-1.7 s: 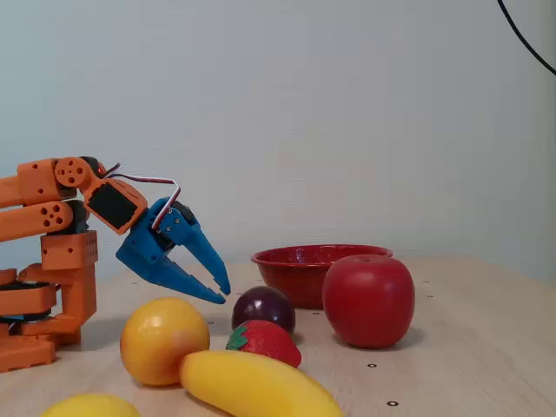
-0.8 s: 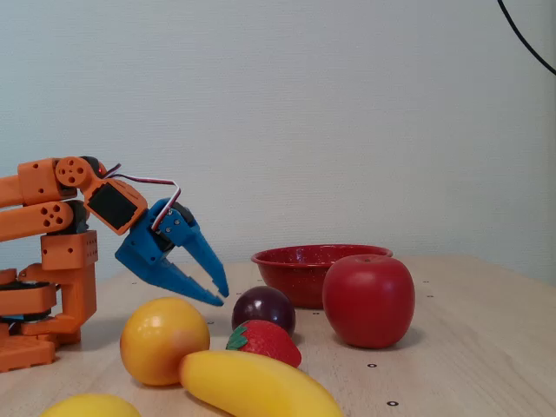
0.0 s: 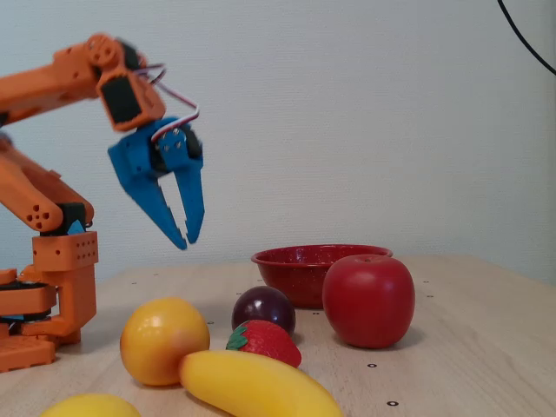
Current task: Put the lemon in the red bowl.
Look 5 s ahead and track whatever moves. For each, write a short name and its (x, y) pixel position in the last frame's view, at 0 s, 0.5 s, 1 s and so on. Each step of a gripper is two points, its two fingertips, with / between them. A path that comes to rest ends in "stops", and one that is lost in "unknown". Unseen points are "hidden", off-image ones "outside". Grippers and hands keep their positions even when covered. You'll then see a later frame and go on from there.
blue robot gripper: (184, 249)/(192, 242) (181, 246)/(191, 241) (170, 254)/(182, 250) (125, 299)/(140, 295) (56, 326)/(77, 320) (0, 354)/(58, 341) (0, 389)/(169, 333) (0, 415)/(196, 337) (0, 415)/(205, 387) (0, 415)/(211, 415) (0, 415)/(213, 415)

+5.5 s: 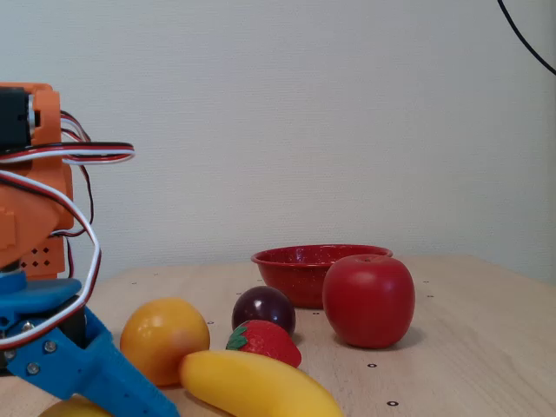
yellow lemon: (86, 415) (69, 415) (61, 415) (72, 415) (137, 321) (240, 202) (282, 179) (299, 187) (309, 216) (322, 253) (340, 271)
blue robot gripper: (0, 415)/(196, 415) (0, 415)/(172, 415) (3, 415)/(156, 415) (12, 415)/(161, 415) (86, 341)/(212, 334) (207, 235)/(297, 212) (261, 209)/(324, 178) (289, 216)/(332, 177) (300, 242)/(337, 202) (295, 256)/(329, 228) (299, 222)/(313, 211)

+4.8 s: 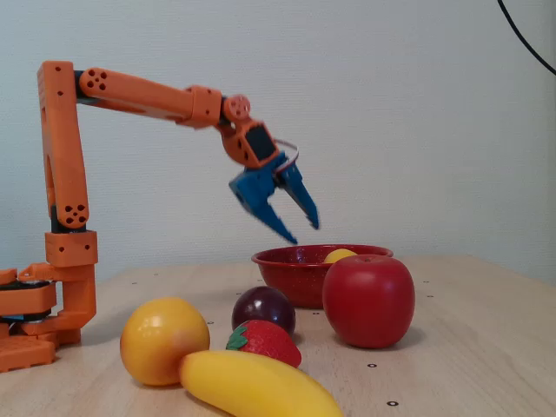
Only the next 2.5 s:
blue robot gripper: (295, 243)/(317, 228) (294, 202)/(301, 194) (257, 218)/(264, 209) (232, 274)/(238, 265) (238, 290)/(242, 281) (226, 304)/(230, 295)

